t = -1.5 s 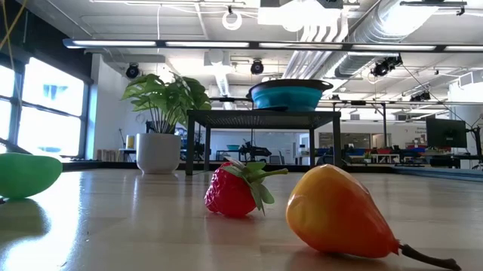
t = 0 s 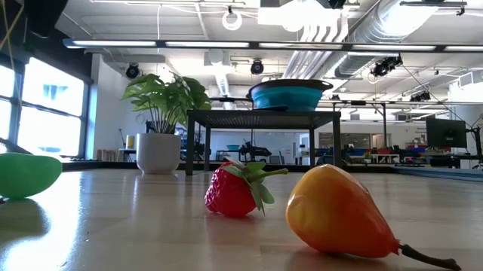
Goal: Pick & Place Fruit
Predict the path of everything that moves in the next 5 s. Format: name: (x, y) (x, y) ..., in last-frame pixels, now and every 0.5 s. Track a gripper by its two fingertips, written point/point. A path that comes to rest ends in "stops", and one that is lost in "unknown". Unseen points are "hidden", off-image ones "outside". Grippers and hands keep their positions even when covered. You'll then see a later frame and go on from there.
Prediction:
green fruit: (24, 175) (24, 175) (24, 175) (24, 175) (24, 175) (20, 176) (11, 176) (18, 171) (53, 139) (94, 79) hidden
robot's left gripper: outside/(37, 36) outside/(77, 38) outside/(77, 100) outside/(66, 168) outside/(79, 192) outside/(71, 197) outside/(58, 197) outside/(60, 197) (33, 163)/(90, 158) (70, 115)/(121, 102) (182, 18)/outside

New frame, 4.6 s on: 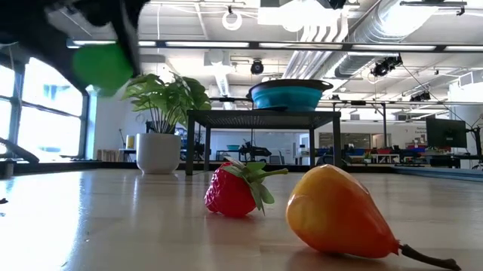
robot's left gripper: (87, 100)/(134, 82) outside outside outside outside outside outside outside outside outside outside

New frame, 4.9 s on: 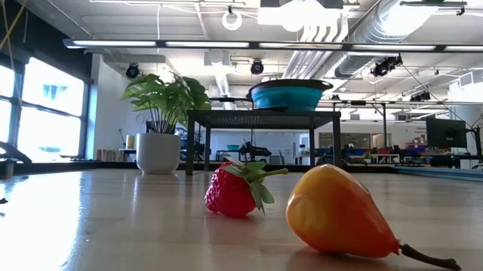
green fruit: hidden hidden hidden hidden hidden (306, 10) (302, 46) (302, 77) (306, 84) hidden hidden
robot's left gripper: outside outside outside outside outside outside outside outside (262, 1)/outside (262, 3)/outside outside
robot's right gripper: outside outside outside outside outside outside (292, 48)/(292, 50) (295, 80)/(295, 82) (296, 83)/(299, 84) (295, 48)/(296, 53) (298, 14)/(296, 21)

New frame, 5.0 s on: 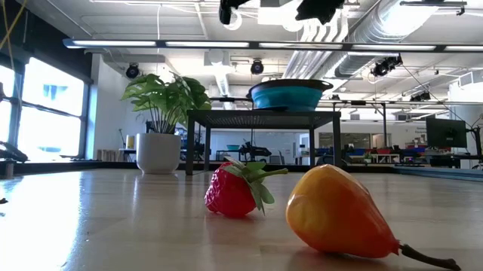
robot's left gripper: outside outside outside outside (133, 13)/(133, 13) outside outside outside outside outside outside
robot's right gripper: (298, 12)/(296, 19) (309, 0)/(307, 4) outside outside outside outside outside stops

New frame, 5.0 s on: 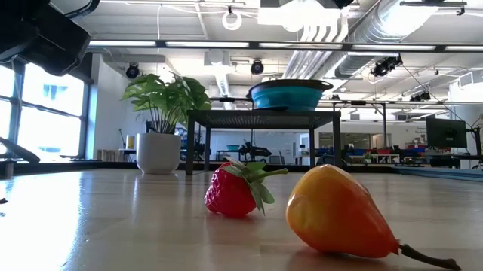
red strawberry: hidden hidden hidden hidden hidden hidden hidden (32, 176) (71, 173) (78, 176) (79, 178)
orange pear: hidden hidden hidden hidden hidden hidden hidden (68, 175) (100, 169) (106, 171) (106, 177)
robot's left gripper: outside outside outside outside outside outside outside (45, 191)/(65, 187) (131, 171)/(152, 158) (96, 185)/(117, 178) (91, 186)/(122, 177)
robot's right gripper: outside outside outside outside outside (325, 4)/(325, 4) (333, 2)/(333, 2) outside outside stops

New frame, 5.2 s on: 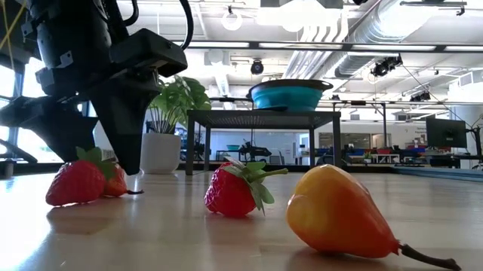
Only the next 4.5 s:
orange pear: (106, 180) (78, 179) (63, 177) (59, 177) (55, 176) (56, 177) (81, 177) (97, 177) stops
robot's left gripper: (97, 185)/(134, 174) (69, 187)/(105, 183) (53, 183)/(90, 184) (55, 167)/(93, 165) (68, 162)/(101, 157) (54, 162)/(74, 155) (58, 163)/(66, 159) (100, 164)/(109, 157) (117, 166)/(130, 159) (101, 165)/(118, 154)

